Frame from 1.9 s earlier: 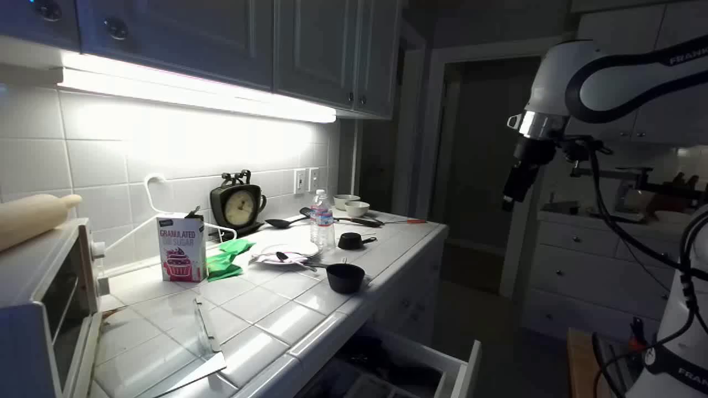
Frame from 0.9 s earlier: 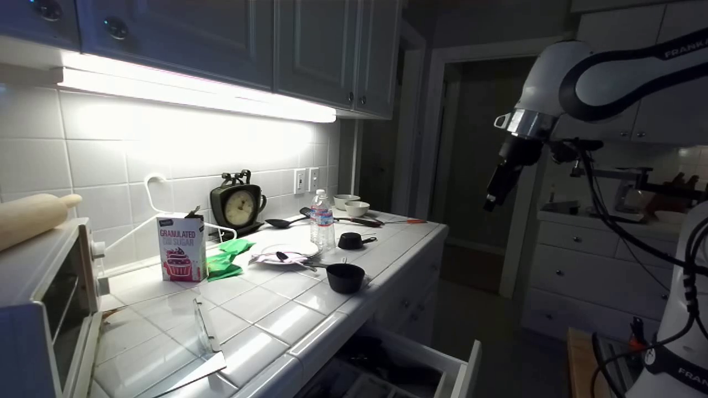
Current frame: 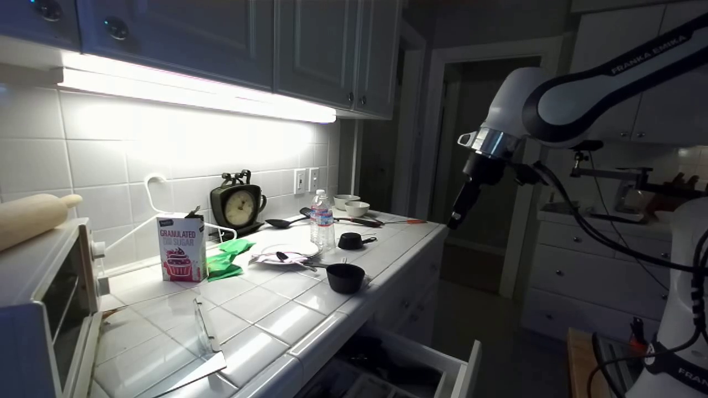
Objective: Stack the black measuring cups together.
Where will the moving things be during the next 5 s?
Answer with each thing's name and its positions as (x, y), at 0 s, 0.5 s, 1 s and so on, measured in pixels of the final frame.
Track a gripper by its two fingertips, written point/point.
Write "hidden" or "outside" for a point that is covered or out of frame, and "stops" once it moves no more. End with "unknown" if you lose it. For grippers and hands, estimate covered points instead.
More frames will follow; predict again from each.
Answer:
gripper: (456, 222)/(450, 227) (456, 221)/(449, 227) (449, 233)/(434, 241) (423, 242)/(411, 253) (396, 247)/(385, 258) (389, 251)/(378, 262) (388, 252)/(374, 262) (370, 255)/(355, 264) (349, 258)/(332, 267) (337, 260)/(319, 269) (330, 262)/(311, 271)

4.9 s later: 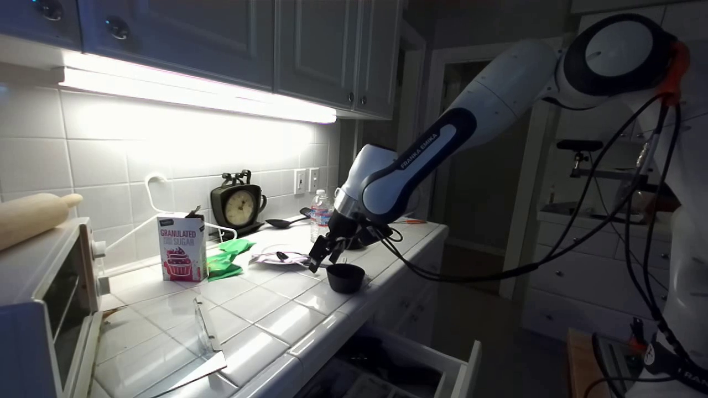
large black measuring cup: (343, 276) (343, 276) (343, 276) (341, 277) (342, 271) (350, 261) (358, 251) (367, 243) (372, 237) stops
gripper: (331, 262)/(313, 270) (326, 265)/(307, 273) (318, 270)/(309, 273) (318, 269)/(313, 271) (322, 261)/(316, 263) (328, 255)/(322, 256) (341, 243)/(335, 243) (353, 236)/(347, 236) (357, 229)/(352, 230) stops

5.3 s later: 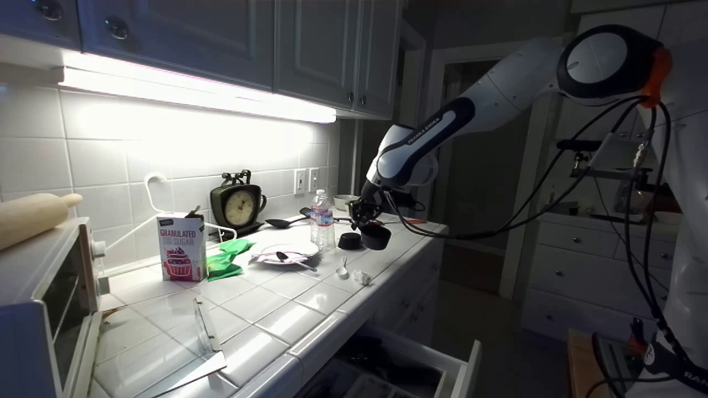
large black measuring cup: (374, 235) (368, 231) (361, 230) (358, 228) (355, 227) (353, 227) stops
gripper: (359, 228)/(354, 228) (357, 224)/(351, 224) (351, 223)/(346, 222) (348, 218)/(343, 217) (345, 218)/(340, 217) (342, 218)/(337, 218) (340, 221)/(335, 221) stops

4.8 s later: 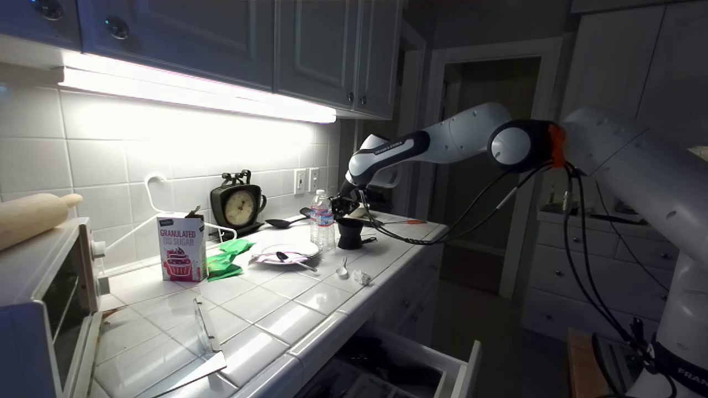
gripper: (337, 221)/(332, 221) (336, 221)/(332, 221) (337, 222)/(331, 222) (342, 220)/(326, 219) (344, 215)/(326, 215) (347, 206)/(329, 205) (351, 200)/(334, 200) (364, 199)/(347, 202) (379, 203)/(362, 206) stops

